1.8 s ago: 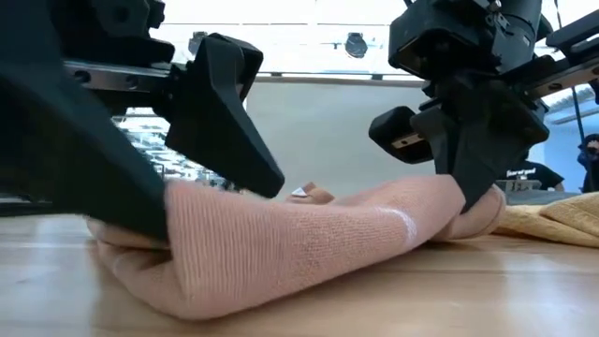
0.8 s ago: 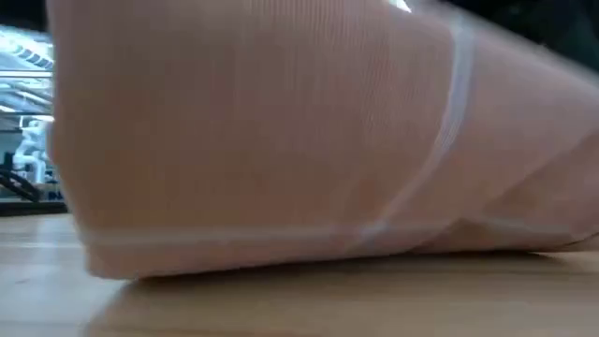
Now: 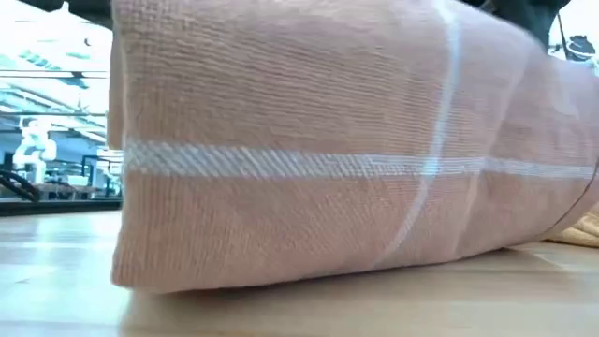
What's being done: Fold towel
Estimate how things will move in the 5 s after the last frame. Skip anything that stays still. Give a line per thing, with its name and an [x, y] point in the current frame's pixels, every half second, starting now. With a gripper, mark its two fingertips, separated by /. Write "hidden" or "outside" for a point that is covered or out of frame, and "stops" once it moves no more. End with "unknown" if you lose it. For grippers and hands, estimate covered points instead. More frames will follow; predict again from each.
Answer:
pink towel with white stripes: [342, 136] [331, 149] [323, 159] [326, 158] [329, 157] [336, 160] [343, 161] [346, 161] [348, 161] [356, 158] [361, 157]
robot's left gripper: outside [220, 12]/[219, 11] [253, 28]/[252, 27] [254, 29]/[253, 28] [266, 39]/[266, 38] [272, 43]/[271, 42] [280, 50]/[280, 49] [282, 52]/[282, 51] [283, 48]/[283, 47] [288, 32]/[288, 32] [282, 30]/[280, 23]
robot's right gripper: [534, 63]/[532, 64] [426, 110]/[424, 111] [404, 128]/[376, 136] [405, 114]/[365, 125] [429, 18]/[352, 48] [389, 29]/[311, 62] [362, 37]/[304, 68] [346, 20]/[297, 50] [349, 87]/[284, 108] [313, 120]/[274, 126] [306, 171]/[287, 169]

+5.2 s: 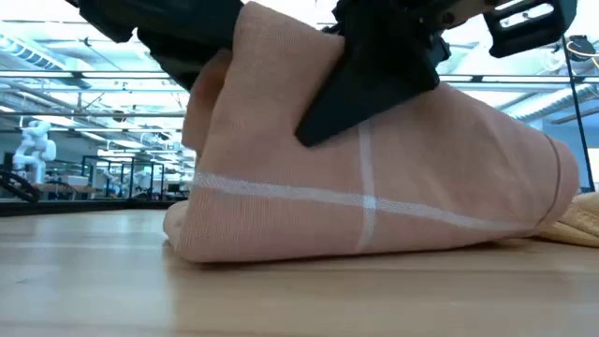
pink towel with white stripes: [363, 157] [367, 161] [363, 152] [369, 173] [375, 189] [380, 192] [376, 192] [373, 190] [368, 200] [352, 205] [347, 206]
robot's left gripper: [273, 59]/[265, 39] [199, 144]/[149, 133] [194, 224]/[172, 246] [225, 228]/[207, 251] [230, 225]/[213, 250] [232, 225]/[215, 249] [233, 224]/[215, 249] [233, 224]/[215, 249] [232, 224]/[214, 249] [206, 225]/[183, 246] [206, 116]/[174, 107]
robot's right gripper: [300, 139]/[295, 139] [343, 141]/[342, 142] [322, 127]/[321, 128] [297, 160]/[296, 160] [316, 233]/[313, 233] [369, 159]/[366, 161] [331, 238]/[318, 242] [324, 173]/[275, 191] [277, 167]/[243, 171] [237, 191]/[212, 186] [252, 158]/[226, 157]

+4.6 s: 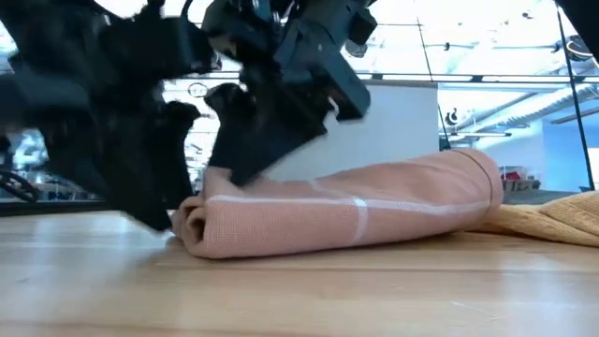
pink towel with white stripes: [348, 206] [346, 206] [345, 206] [339, 208] [332, 210] [324, 213] [318, 213] [318, 220] [322, 224] [334, 225] [357, 225]
robot's left gripper: [196, 214]/[170, 233] [228, 89]/[197, 76] [295, 136]/[272, 128] [266, 244]/[232, 260] [181, 287]/[117, 316] [177, 289]/[101, 321] [154, 288]/[60, 322] [157, 274]/[63, 306] [244, 172]/[175, 193] [322, 177]/[304, 188] [377, 202]/[370, 214]
robot's right gripper: [234, 184]/[210, 179] [266, 152]/[239, 152] [377, 136]/[345, 142] [432, 180]/[401, 177] [497, 216]/[439, 233] [546, 162]/[481, 179] [454, 155]/[408, 164] [482, 193]/[431, 210] [473, 194]/[425, 209] [483, 234]/[449, 238] [499, 239]/[496, 239]

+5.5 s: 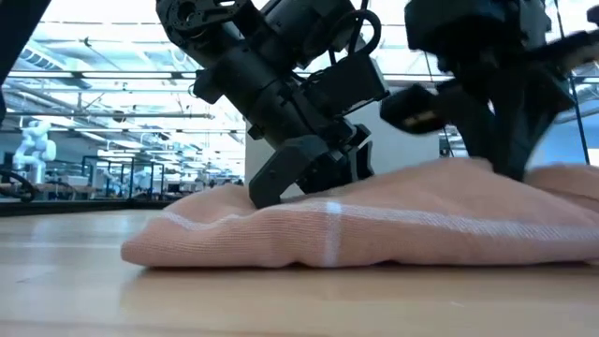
pink towel with white stripes: [380, 220] [358, 210] [356, 209] [324, 204] [309, 204] [309, 204] [309, 205] [309, 206] [299, 211] [288, 211] [318, 214]
robot's left gripper: [389, 230]/[383, 245] [390, 233]/[382, 249] [390, 235]/[382, 251] [337, 222]/[323, 236] [303, 151]/[287, 153] [176, 198]/[147, 202] [208, 192]/[176, 204] [198, 213]/[183, 220] [163, 211]/[162, 211] [142, 214]/[139, 215] [159, 184]/[132, 197]
robot's right gripper: [495, 198]/[493, 198] [420, 187]/[419, 187] [419, 216]/[417, 215] [414, 219]/[400, 215] [419, 224]/[396, 217] [420, 224]/[398, 217] [420, 224]/[398, 217] [420, 223]/[398, 217] [417, 222]/[396, 216] [419, 222]/[397, 216] [431, 182]/[390, 179]

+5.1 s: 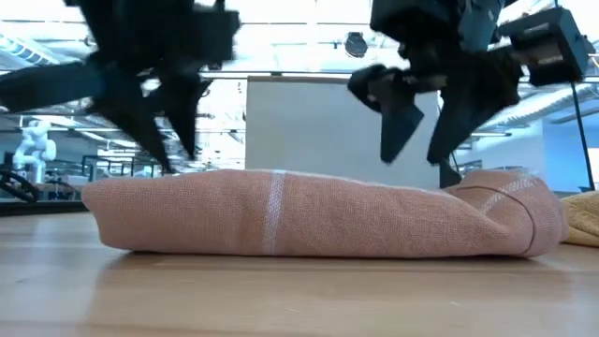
pink towel with white stripes: [324, 214] [321, 215] [319, 216] [316, 216] [325, 216] [332, 217] [331, 220] [336, 219] [340, 218] [347, 220] [355, 222]
robot's left gripper: [187, 162]/[165, 176] [287, 130]/[269, 138] [272, 207]/[254, 216] [270, 228]/[253, 237] [280, 227]/[264, 235] [286, 225]/[272, 233] [289, 207]/[276, 213] [264, 142]/[237, 140] [238, 196]/[181, 211] [249, 224]/[218, 251] [241, 239]/[235, 245]
robot's right gripper: [428, 165]/[386, 164] [449, 121]/[401, 134] [449, 106]/[398, 120] [448, 36]/[402, 54] [464, 25]/[412, 51] [426, 179]/[376, 186] [415, 181]/[370, 188] [465, 173]/[411, 178] [475, 193]/[421, 193] [500, 218]/[439, 212] [536, 233]/[461, 228]

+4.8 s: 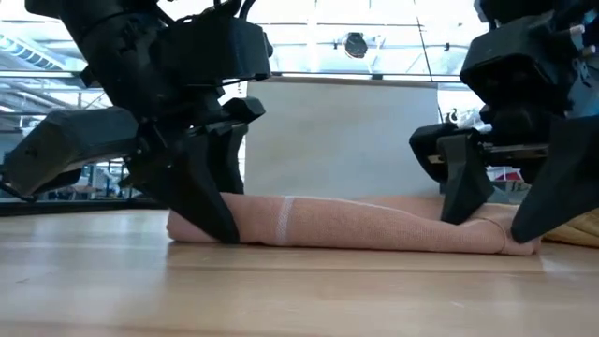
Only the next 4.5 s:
pink towel with white stripes: [354, 222] [356, 222] [348, 221] [365, 219] [386, 218] [366, 138] [347, 58] [335, 9] hidden hidden
robot's left gripper: [243, 236]/[230, 248] [240, 242]/[233, 248] [313, 206]/[290, 235] [347, 225]/[339, 252] [338, 221]/[337, 225] [337, 51]/[337, 53] outside [335, 33]/[335, 34] [333, 121]/[333, 122] [328, 140]/[325, 144]
robot's right gripper: [512, 242]/[448, 231] [523, 241]/[456, 233] [516, 239]/[452, 231] [506, 237]/[446, 229] [505, 232]/[446, 227] [533, 162]/[470, 172] [575, 139]/[502, 155] [566, 150]/[496, 160] [566, 152]/[497, 162] [544, 154]/[483, 162]

